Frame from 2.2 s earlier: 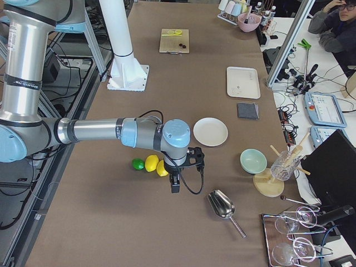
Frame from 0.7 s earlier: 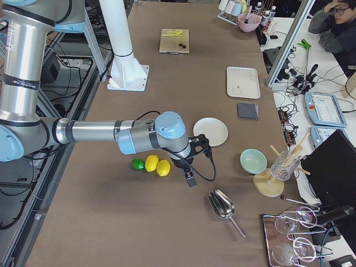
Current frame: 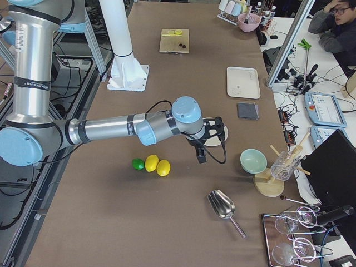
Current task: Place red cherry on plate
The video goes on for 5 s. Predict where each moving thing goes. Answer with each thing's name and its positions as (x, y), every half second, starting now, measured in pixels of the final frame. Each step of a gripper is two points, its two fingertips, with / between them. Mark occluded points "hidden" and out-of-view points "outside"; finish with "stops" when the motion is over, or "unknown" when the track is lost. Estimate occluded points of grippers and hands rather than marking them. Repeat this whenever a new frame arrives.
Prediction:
round white plate: (210, 132) (210, 132) (210, 132) (210, 132) (209, 129) (207, 105) (205, 80) (196, 75) stops
robot's left gripper: outside outside outside outside outside outside outside outside outside (204, 2)/(201, 5) (198, 20)/(196, 22)
robot's right gripper: (201, 139)/(204, 158) (208, 134)/(209, 150) (211, 138)/(210, 151) (207, 141)/(205, 148) (205, 142)/(205, 144) (207, 118)/(207, 119) (199, 89)/(198, 90) (191, 82)/(190, 83) (195, 78)/(193, 81) (207, 75)/(204, 85) (219, 90)/(219, 103)

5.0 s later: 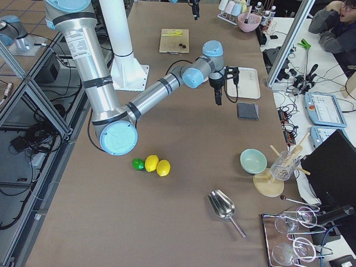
dark red cherry pair: (182, 46) (182, 46) (182, 46) (182, 46) (183, 46) (184, 47) (191, 57) (197, 65) (197, 69) stops
robot's left gripper: (198, 20)/(196, 23) (189, 36)/(187, 39) (185, 44)/(184, 46) (184, 44)/(183, 46) (183, 45)/(183, 45) (185, 45)/(185, 45) (191, 53)/(191, 53) (198, 63)/(198, 63) (198, 59)/(198, 61) (206, 32)/(206, 37) outside/(213, 3)
robot's right gripper: (220, 90)/(219, 103) (221, 118)/(224, 133) (217, 131)/(222, 147) (217, 132)/(222, 148) (217, 132)/(222, 148) (215, 135)/(219, 151) (205, 148)/(208, 165) (197, 156)/(199, 173) (192, 156)/(193, 173) (189, 159)/(189, 177) (188, 162)/(188, 180)

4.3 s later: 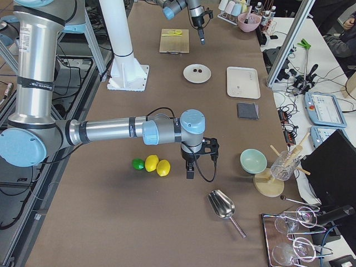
robot's left gripper: (202, 43)/(202, 47) (213, 9)/(212, 15) outside outside outside stops
robot's right gripper: (190, 158)/(190, 176) (188, 160)/(188, 178) (187, 167)/(189, 186) (185, 170)/(187, 189) (185, 171)/(186, 189) (185, 171)/(187, 190) (185, 171)/(187, 190) (185, 172)/(187, 190) (184, 174)/(185, 193) (186, 172)/(187, 191) (187, 171)/(188, 190)

